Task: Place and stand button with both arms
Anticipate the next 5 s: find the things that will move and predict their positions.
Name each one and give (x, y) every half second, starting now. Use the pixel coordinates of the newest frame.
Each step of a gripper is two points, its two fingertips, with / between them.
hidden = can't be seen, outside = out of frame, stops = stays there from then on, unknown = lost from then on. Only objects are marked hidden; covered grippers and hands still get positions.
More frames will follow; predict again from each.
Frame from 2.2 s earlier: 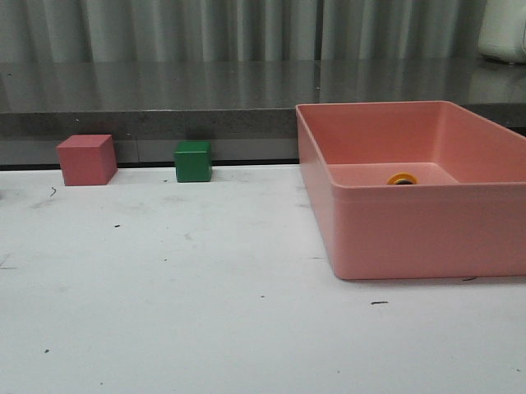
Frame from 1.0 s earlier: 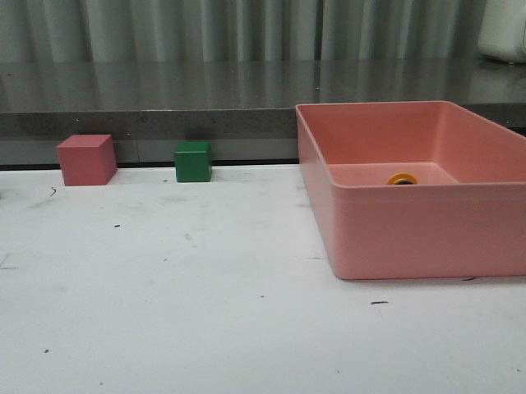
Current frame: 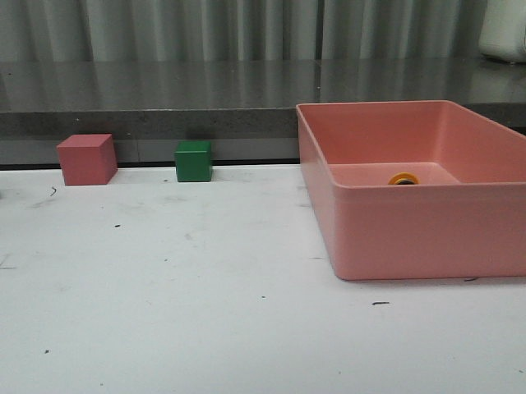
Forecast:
yellow-capped push button: (408, 203) (408, 203) (408, 203) (408, 203) (408, 203) (406, 160) (401, 65) (306, 110) (212, 198) (171, 233) (169, 236)
robot's right gripper: outside outside outside (419, 124)/(480, 125) (382, 188)/(437, 194) (387, 202)/(419, 207) (377, 59)/(409, 69) (152, 103)/(193, 116) (136, 215)/(173, 225) (151, 231)/(186, 243) (141, 227)/(196, 247)

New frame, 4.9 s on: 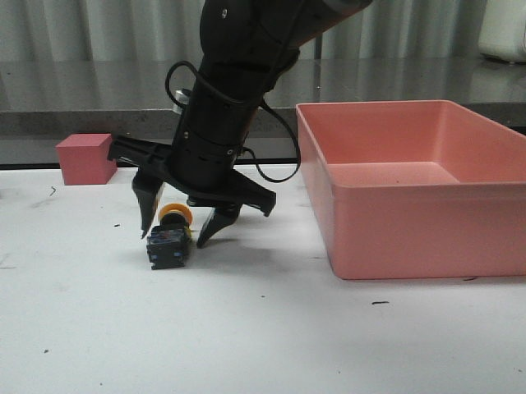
yellow-capped push button: (169, 236) (169, 236) (169, 236) (169, 236) (169, 236) (169, 236) (169, 236) (169, 236) (166, 237) (161, 238) (139, 182)
robot's left gripper: outside outside outside outside outside outside (35, 91)/(103, 89) (125, 216)/(184, 220) (149, 248)/(207, 249) (165, 247)/(191, 247) (157, 185)/(184, 185)
robot's right gripper: (147, 230)/(190, 245) (138, 147)/(191, 165) (271, 37)/(271, 37) outside outside stops

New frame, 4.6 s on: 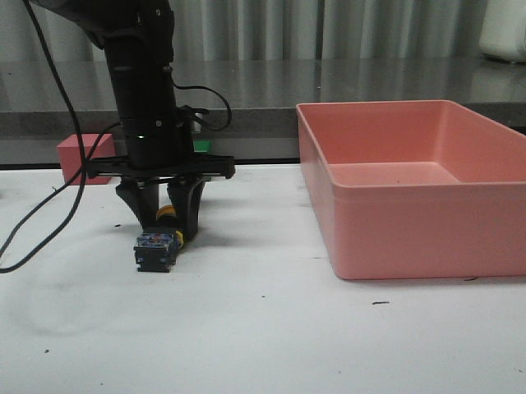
yellow-capped push button: (160, 238) (137, 175) (112, 116) (82, 181) (90, 218) (86, 220) stops
robot's left gripper: (164, 247)/(191, 247) (154, 176)/(181, 175) (114, 104)/(142, 102) (90, 172)/(117, 172) (94, 209)/(120, 210) (77, 229)/(122, 231) (54, 106)/(106, 104) outside outside stops

